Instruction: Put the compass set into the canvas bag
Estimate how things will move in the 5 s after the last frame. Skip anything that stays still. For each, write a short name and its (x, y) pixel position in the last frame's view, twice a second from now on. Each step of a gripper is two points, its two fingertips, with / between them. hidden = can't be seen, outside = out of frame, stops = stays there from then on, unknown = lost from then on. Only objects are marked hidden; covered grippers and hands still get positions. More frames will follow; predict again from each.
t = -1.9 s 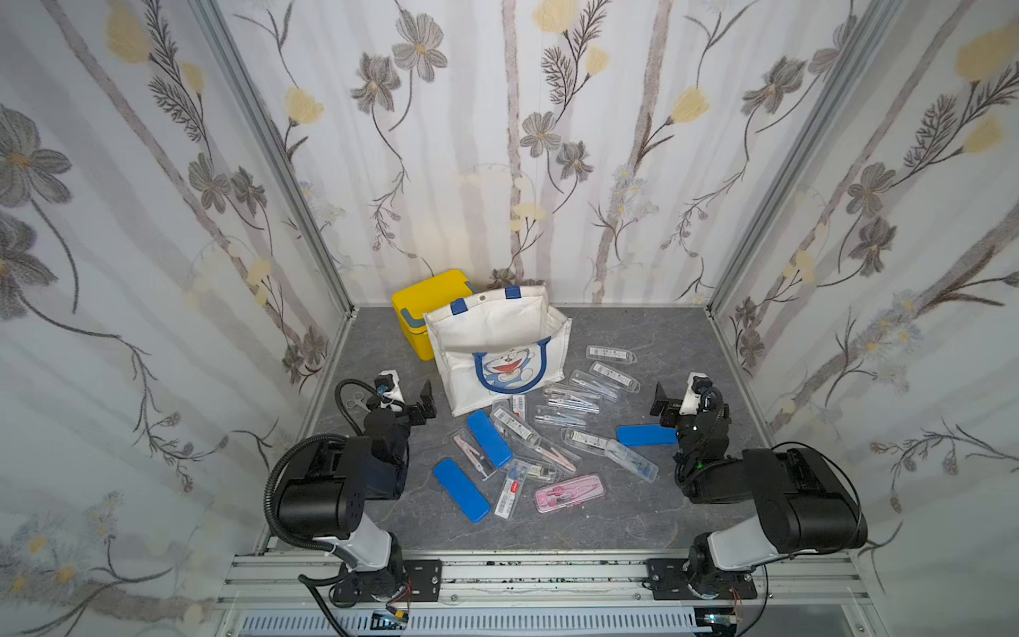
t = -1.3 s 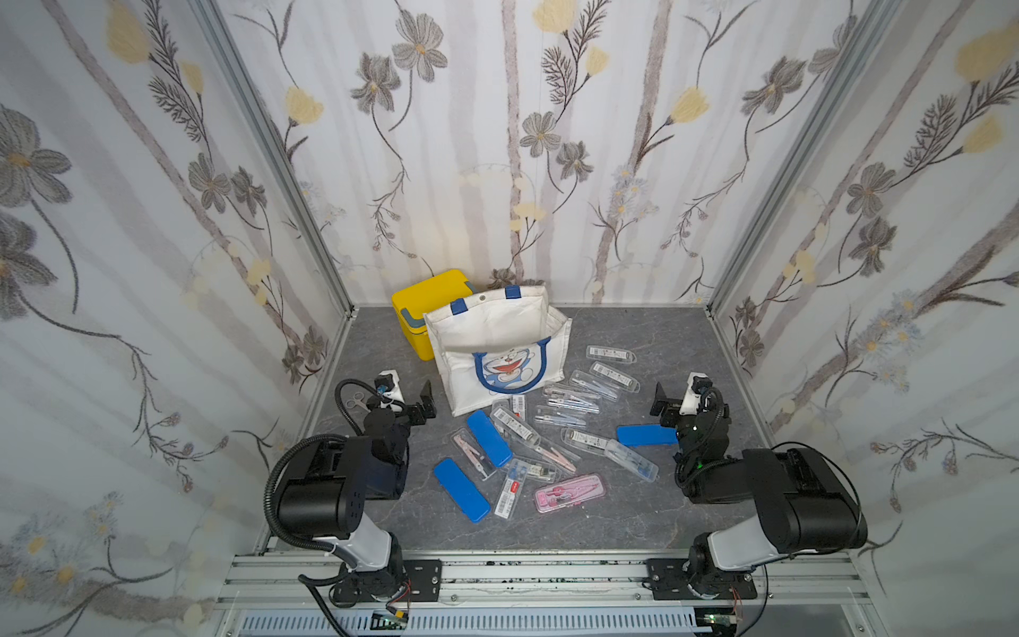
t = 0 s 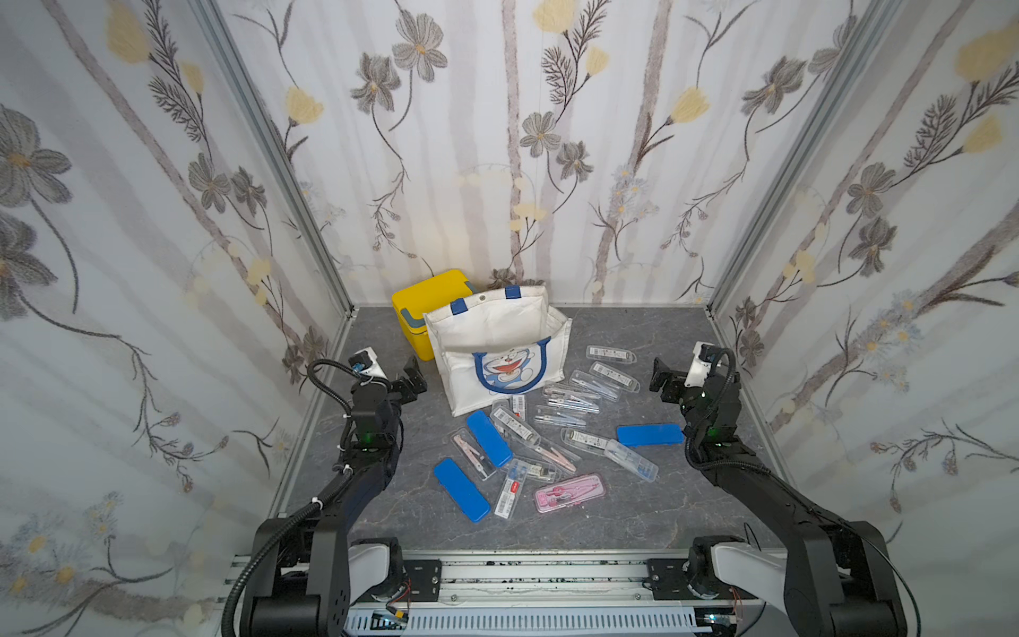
blue plastic case: (462, 490) (462, 490) (462, 490) (462, 490) (462, 490) (462, 490) (462, 486) (458, 476) (458, 455) (460, 423) (475, 372)
left gripper: (371, 361)/(414, 357) (406, 396)/(439, 409) (439, 423)/(469, 436) (451, 476)/(485, 458) (447, 489)/(481, 469) (446, 497)/(478, 478) (448, 493)/(475, 477) (445, 483)/(472, 467) (445, 462)/(473, 447) (447, 429)/(474, 415) (462, 379)/(489, 366)
right gripper: (656, 357)/(697, 361) (600, 369)/(640, 369) (573, 373)/(613, 373) (574, 373)/(613, 373) stops

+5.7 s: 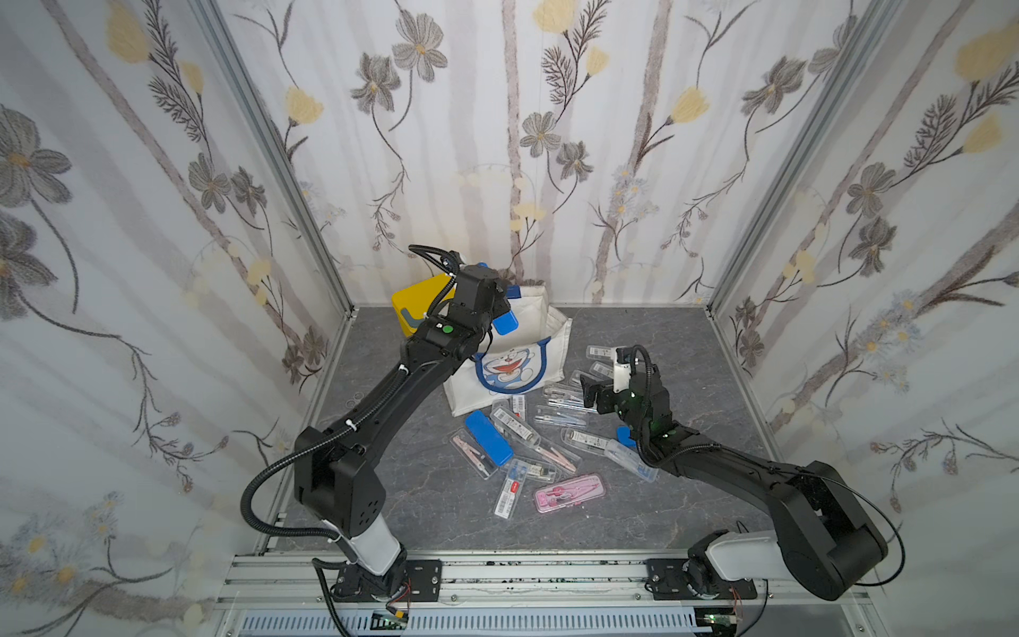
blue plastic case: (495, 301) (502, 325) (505, 348) stops
left gripper: (482, 307)/(509, 298) (492, 329)/(516, 322) (494, 349)/(518, 344) (491, 349)/(523, 341) (493, 356)/(524, 345) (495, 364)/(525, 349) (496, 374)/(525, 359) (495, 381)/(524, 373) stops
right gripper: (581, 377)/(619, 379) (584, 381)/(621, 383) (584, 381)/(621, 383) (583, 377)/(621, 380) (579, 376)/(617, 375) (574, 376)/(611, 371) (573, 381)/(605, 368) (571, 401)/(590, 381) (577, 409)/(588, 390) stops

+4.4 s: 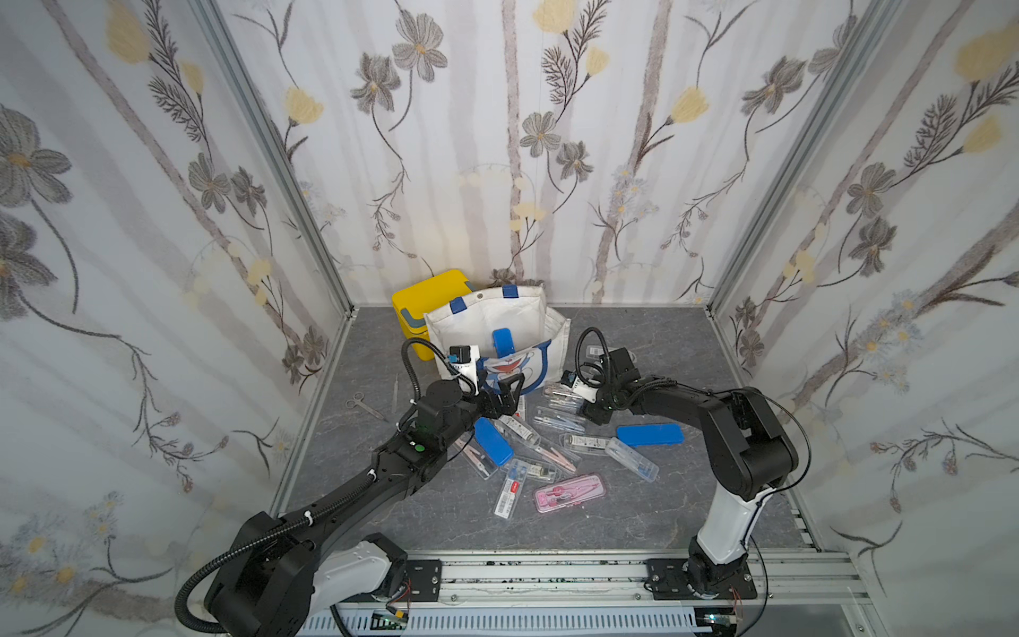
clear compass set case: (570, 401) (570, 400) (572, 395) (570, 395) (573, 388) (558, 361) (539, 328) (509, 312) (497, 324) (494, 335) (496, 349)
left gripper: (495, 384)/(522, 376) (495, 384)/(522, 376) (495, 384)/(522, 376) (495, 384)/(522, 376) (494, 382)/(521, 375) (489, 381)/(519, 374) (483, 380)/(517, 374) (474, 381)/(509, 377) (466, 383)/(502, 380) (460, 384)/(498, 382) (458, 384)/(496, 382)
right gripper: (580, 412)/(588, 393) (580, 409)/(588, 393) (580, 406)/(588, 393) (576, 406)/(584, 393) (579, 399)/(587, 387) (566, 371)/(574, 359) (548, 338)/(556, 327) (519, 321)/(527, 310) (507, 333)/(514, 322) (504, 342)/(510, 330) (502, 344)/(509, 326)

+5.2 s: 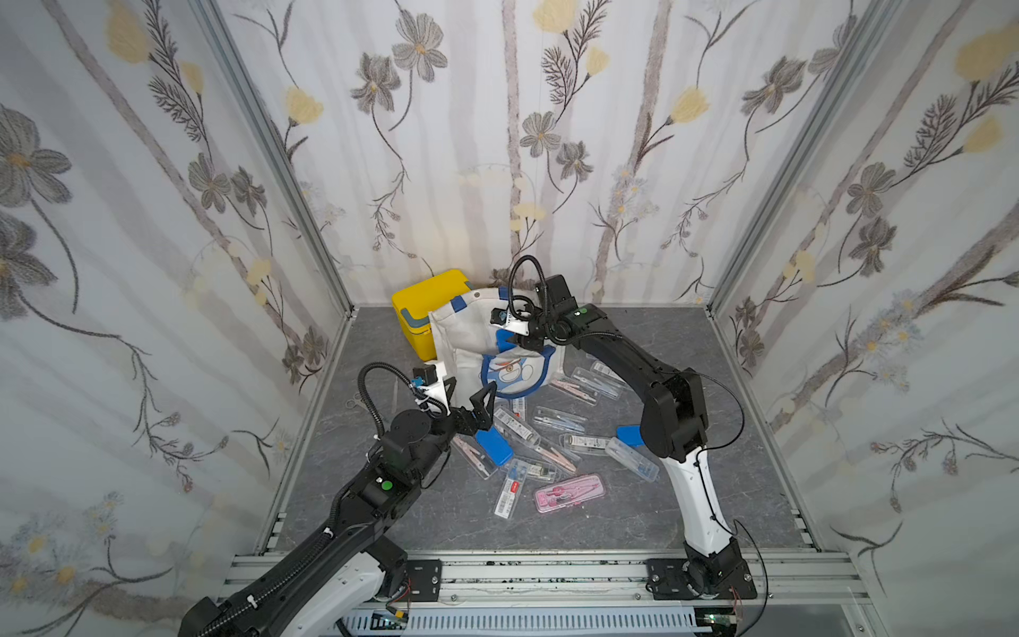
compass set with red label: (509, 495) (509, 495) (509, 495) (509, 495) (509, 495) (509, 495) (509, 495) (510, 495) (512, 491) (516, 479) (513, 387)
left gripper: (457, 384)/(495, 382) (455, 382)/(493, 380) (461, 378)/(497, 378) (468, 387)/(503, 394) (484, 429)/(518, 442) (499, 476)/(533, 485) (496, 491)/(528, 500) (498, 495)/(523, 502) (503, 491)/(522, 495) (506, 479)/(527, 484) (503, 387)/(524, 392)
right gripper: (502, 344)/(509, 323) (501, 311)/(517, 291) (550, 297)/(580, 289) (590, 318)/(627, 318) (595, 359)/(631, 358) stops

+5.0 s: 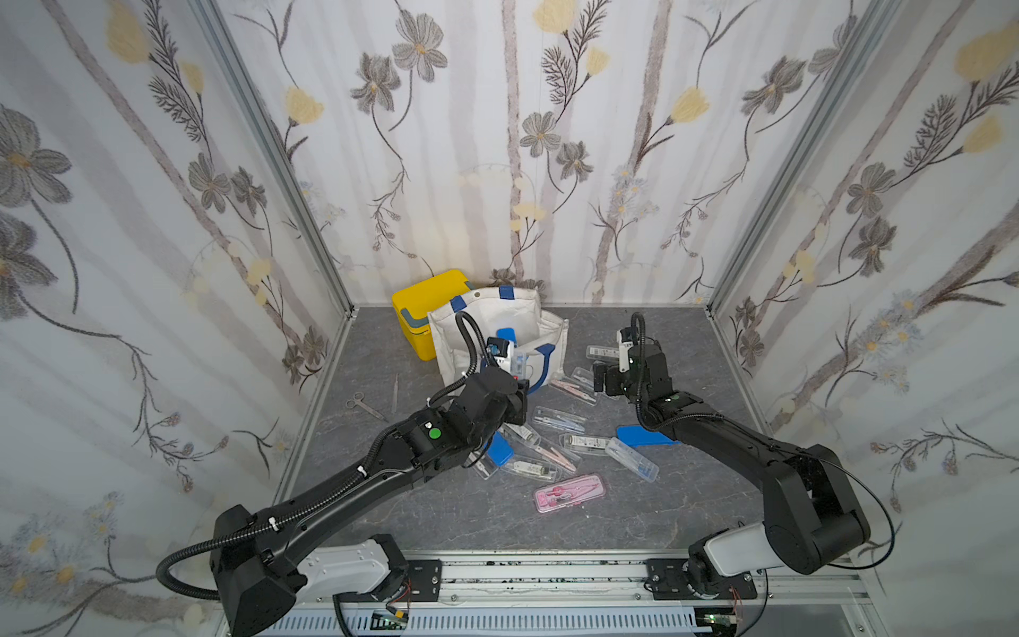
left gripper: (503, 387)/(524, 392) (505, 347)/(525, 352) (504, 323)/(523, 328) (495, 346)/(516, 350) (491, 337)/(517, 341) (489, 321)/(519, 324) (488, 338)/(519, 338) (476, 362)/(510, 361) (463, 365)/(499, 365) (456, 367)/(493, 367) (453, 369)/(489, 369)
right gripper: (594, 365)/(629, 363) (596, 364)/(632, 363) (597, 363)/(634, 363) (599, 365)/(635, 365) (599, 365)/(636, 365) (596, 368)/(632, 365) (568, 389)/(602, 377) (528, 413)/(555, 395) (508, 427)/(529, 408) (504, 436)/(522, 417) (506, 435)/(518, 423)

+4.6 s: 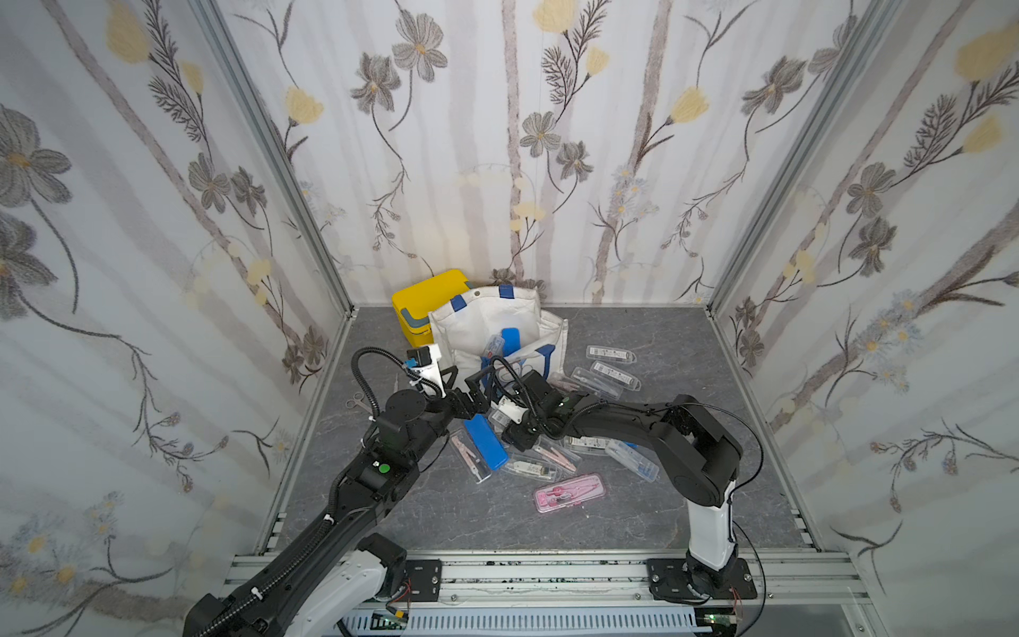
clear compass set with white label: (513, 427) (511, 428) (508, 420) (503, 366) (500, 324) (502, 334) (503, 345) (504, 350) (508, 356) stops
left gripper: (455, 368)/(492, 368) (452, 369)/(489, 369) (441, 369)/(479, 365) (433, 373)/(471, 366) (426, 376)/(465, 368) (425, 378)/(464, 370) (424, 380)/(463, 372) (423, 381)/(463, 373) (418, 382)/(458, 372) (410, 382)/(449, 372) (420, 394)/(456, 397)
right gripper: (503, 438)/(521, 419) (506, 435)/(517, 424) (503, 427)/(514, 416) (499, 374)/(511, 362) (496, 333)/(508, 320) (498, 343)/(509, 330) (501, 353)/(511, 340) (499, 354)/(512, 339) (493, 337)/(512, 321) (499, 316)/(525, 303) (531, 331)/(563, 323)

